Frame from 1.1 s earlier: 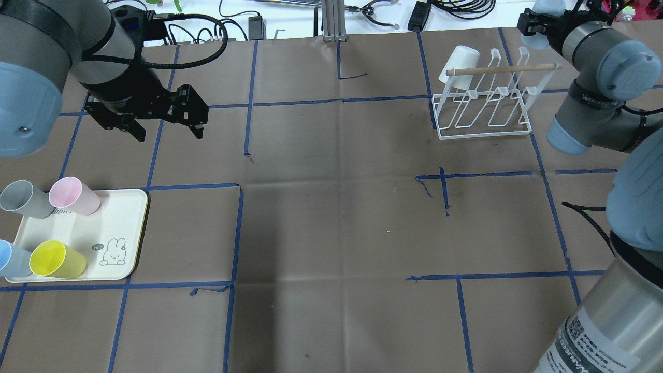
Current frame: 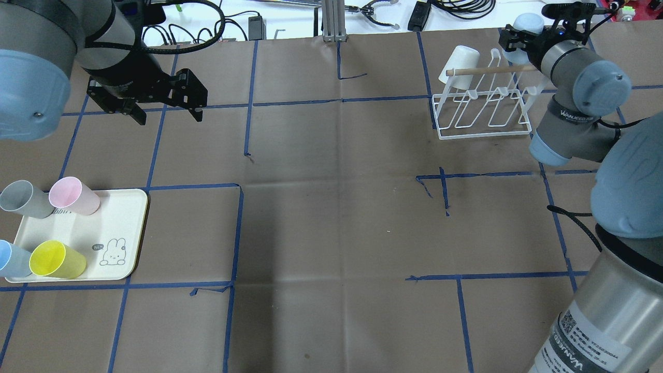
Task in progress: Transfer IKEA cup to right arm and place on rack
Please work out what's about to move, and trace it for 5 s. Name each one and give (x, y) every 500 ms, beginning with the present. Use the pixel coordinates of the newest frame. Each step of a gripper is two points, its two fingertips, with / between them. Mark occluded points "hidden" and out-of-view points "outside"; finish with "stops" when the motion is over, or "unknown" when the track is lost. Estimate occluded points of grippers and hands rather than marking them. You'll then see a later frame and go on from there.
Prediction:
light blue cup: (523, 38) (518, 55) (514, 66) (514, 66) (514, 66) hidden hidden hidden (514, 66) stops
robot's right gripper: (508, 27)/(535, 27) (507, 23)/(544, 24) (501, 12)/(540, 12) (465, 11)/(509, 9) (450, 66)/(498, 64) (440, 122)/(493, 117) (445, 134)/(503, 129) (445, 113)/(504, 109) (440, 88)/(497, 83) (442, 88)/(499, 82) (440, 96)/(495, 90)

